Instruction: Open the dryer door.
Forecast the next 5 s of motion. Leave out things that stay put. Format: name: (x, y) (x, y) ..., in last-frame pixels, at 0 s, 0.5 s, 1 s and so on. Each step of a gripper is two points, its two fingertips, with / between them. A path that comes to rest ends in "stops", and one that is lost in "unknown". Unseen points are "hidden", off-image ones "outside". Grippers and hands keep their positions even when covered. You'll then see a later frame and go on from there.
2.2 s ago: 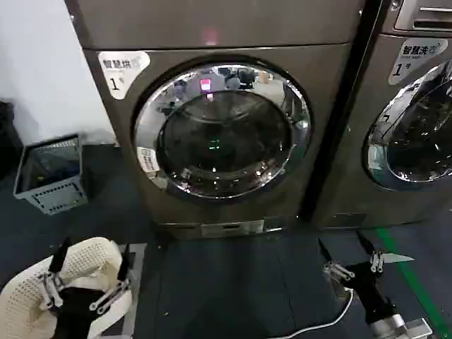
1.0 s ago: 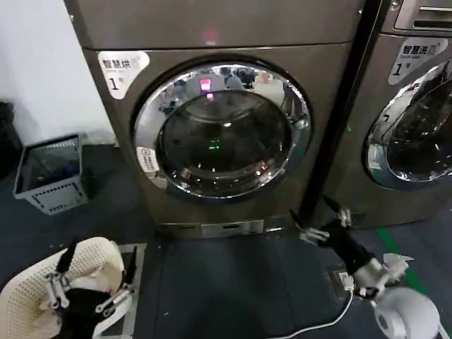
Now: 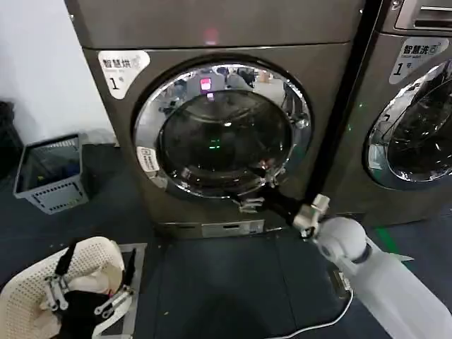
round dryer door with chrome rim: (222, 131) (222, 131) (222, 131) (222, 131) (222, 131) (222, 131) (222, 133) (221, 138) (220, 145) (224, 157) (228, 168)
robot's left gripper: (90, 240)/(136, 248) (89, 239)/(135, 247) (84, 237)/(131, 245) (84, 237)/(131, 245) (84, 236)/(131, 244) (83, 235)/(130, 243) (75, 222)/(120, 230) (70, 207)/(112, 213) (63, 194)/(102, 199) (63, 185)/(99, 190) (97, 179)/(128, 191)
robot's right gripper: (224, 188)/(240, 170) (201, 181)/(216, 164) (177, 184)/(191, 166) (162, 177)/(176, 159) (147, 177)/(161, 159) (142, 179)/(155, 161) (138, 186)/(150, 167) (143, 199)/(153, 177) (155, 224)/(160, 197) (170, 249)/(168, 218) (196, 269)/(188, 236)

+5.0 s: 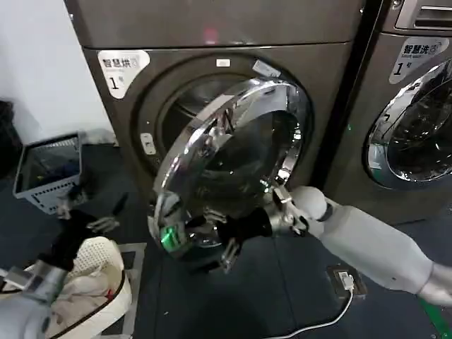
round dryer door with chrome rim: (228, 168) (239, 180) (249, 187) (260, 194) (278, 203) (302, 208) (332, 211) (361, 214) (379, 211) (392, 203) (400, 191)
robot's left gripper: (97, 179)/(128, 191) (141, 185)/(166, 204) (175, 194)/(196, 220) (206, 202)/(224, 232) (229, 204)/(247, 237) (253, 209)/(271, 244) (283, 213)/(300, 250) (315, 215)/(332, 254) (353, 220)/(370, 259) (381, 216)/(399, 256) (389, 201)/(408, 237)
robot's right gripper: (196, 269)/(188, 236) (227, 294)/(214, 256) (254, 302)/(240, 261) (294, 268)/(288, 233) (347, 234)/(353, 209) (400, 221)/(422, 209) (443, 237)/outside outside outside outside outside

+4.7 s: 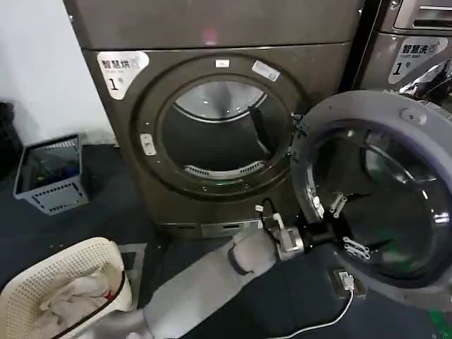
round dryer door with chrome rim: (396, 198) (402, 186) (402, 178) (401, 171) (401, 163) stops
robot's left gripper: (387, 209)/(405, 248) (392, 195)/(411, 230) (383, 185)/(403, 215) (366, 180)/(387, 207) (363, 179)/(384, 204) (401, 197)/(429, 231) (321, 219)/(340, 254) (227, 220)/(245, 246) (161, 233)/(183, 247) (103, 261)/(129, 260) (73, 297)/(102, 290)

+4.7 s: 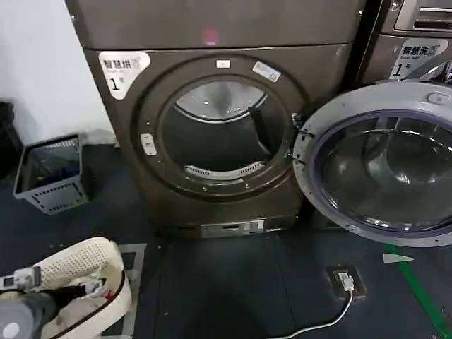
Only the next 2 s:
robot's left gripper: (90, 274)/(116, 270) (71, 299)/(100, 292) (69, 298)/(98, 290) stops

